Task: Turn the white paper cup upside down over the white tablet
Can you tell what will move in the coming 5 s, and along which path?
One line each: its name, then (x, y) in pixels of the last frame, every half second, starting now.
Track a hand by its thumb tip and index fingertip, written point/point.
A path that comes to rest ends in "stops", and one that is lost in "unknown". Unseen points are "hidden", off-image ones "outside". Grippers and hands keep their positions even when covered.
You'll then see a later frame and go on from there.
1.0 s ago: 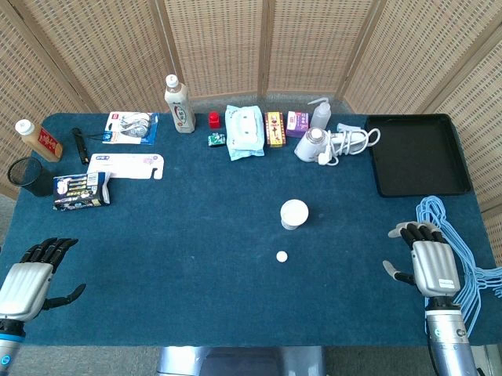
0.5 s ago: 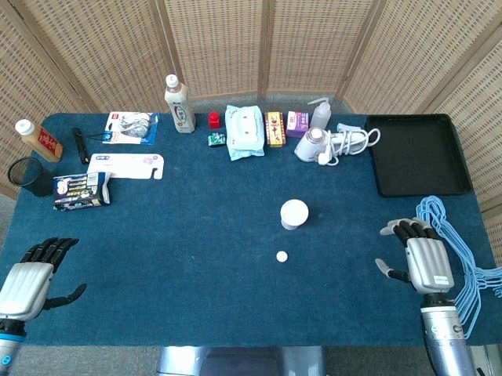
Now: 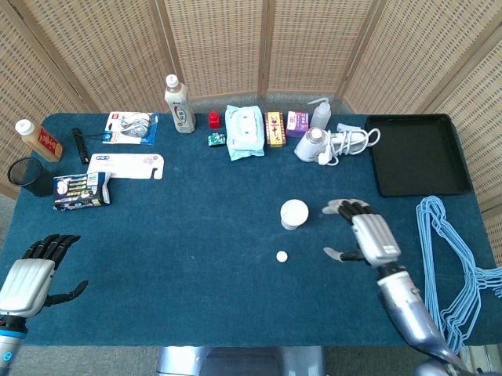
white paper cup: (294, 214) (294, 214) (294, 214) (294, 214) (293, 215) (292, 217) (292, 220) (296, 224) (302, 225) (304, 228) (305, 228)
right robot hand: (325, 249)/(323, 211) (295, 241)/(290, 203) (288, 230)/(283, 192) (290, 230)/(284, 194) (291, 228)/(288, 198) (290, 226)/(290, 201) (291, 226)/(295, 204) (294, 232)/(298, 209) (298, 239)/(295, 209) (296, 242)/(291, 213) (296, 239)/(292, 214)

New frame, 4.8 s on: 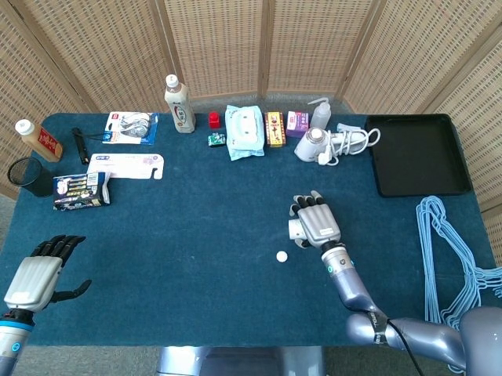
white paper cup: (305, 229) (306, 227) (296, 231) (281, 241) (274, 245) (271, 246) (275, 249) (279, 250) (284, 256) (287, 261) (287, 261)
left robot hand: (91, 280)/(85, 237) (88, 281)/(82, 238) (89, 280)/(83, 237) (87, 280)/(81, 237) (84, 280)/(78, 237) (83, 281)/(76, 237) (84, 281)/(77, 237) (83, 281)/(76, 237) (84, 280)/(77, 236) (83, 281)/(77, 237) (80, 283)/(73, 238)
right robot hand: (296, 240)/(291, 214) (296, 237)/(293, 215) (288, 237)/(289, 215) (276, 246)/(276, 223) (269, 250)/(269, 227) (266, 252)/(266, 228) (271, 254)/(271, 231) (275, 257)/(276, 230) (280, 258)/(283, 215) (290, 249)/(294, 210) (312, 238)/(316, 215)

